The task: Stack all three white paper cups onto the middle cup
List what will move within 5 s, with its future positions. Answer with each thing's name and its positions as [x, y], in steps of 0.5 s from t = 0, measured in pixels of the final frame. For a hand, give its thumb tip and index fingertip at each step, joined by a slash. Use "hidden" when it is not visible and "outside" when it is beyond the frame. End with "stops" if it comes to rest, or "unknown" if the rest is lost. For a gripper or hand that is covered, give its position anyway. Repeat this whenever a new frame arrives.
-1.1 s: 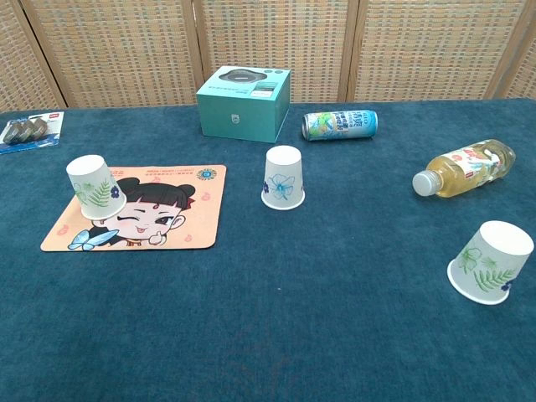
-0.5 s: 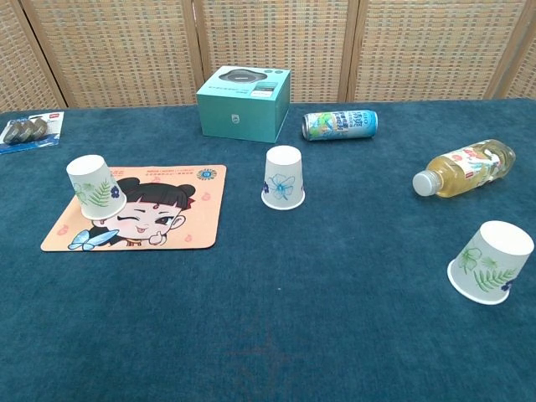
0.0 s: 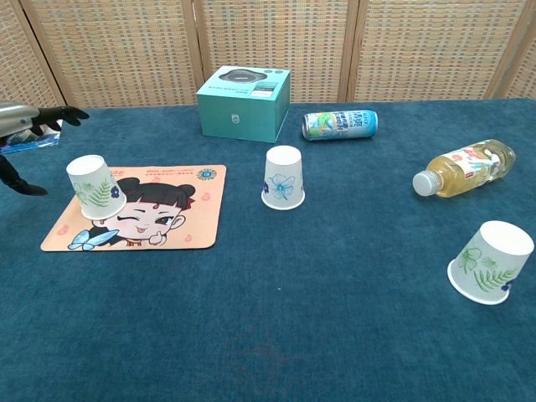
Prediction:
white paper cup with floral print: [96, 188] [101, 184] [131, 151] [245, 100] [266, 118] [280, 136] [283, 173] stops
left robot hand: [46, 193]/[89, 116] [100, 201]/[127, 160] [130, 169]/[155, 127] [244, 118]/[271, 76] [266, 135]/[291, 97] [278, 151]/[303, 116] [258, 148]/[299, 75] [152, 85]/[188, 0] outside outside outside
right robot hand: outside outside outside outside outside outside outside outside [534, 235]/[521, 142] [534, 273]/[480, 191] [527, 270]/[482, 221]

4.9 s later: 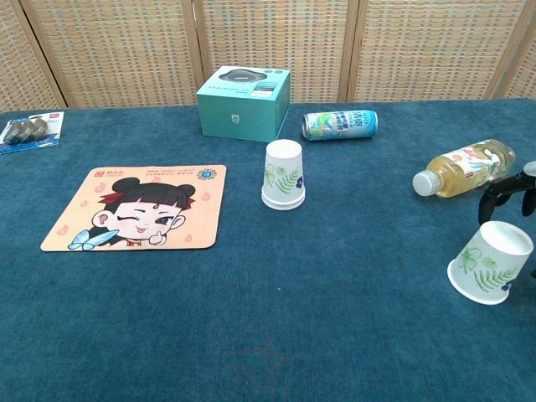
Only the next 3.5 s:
white paper cup with floral print: [490, 262] [478, 242] [403, 137] [317, 120] [292, 128] [282, 139] [283, 162] [284, 168]
right robot hand: [532, 275]/[482, 224] [508, 251]/[482, 206] [428, 141]/[413, 99] [334, 121]/[325, 84] [307, 128]/[295, 84] [296, 137]/[274, 75] [334, 121]/[296, 44] [498, 141]/[481, 53]

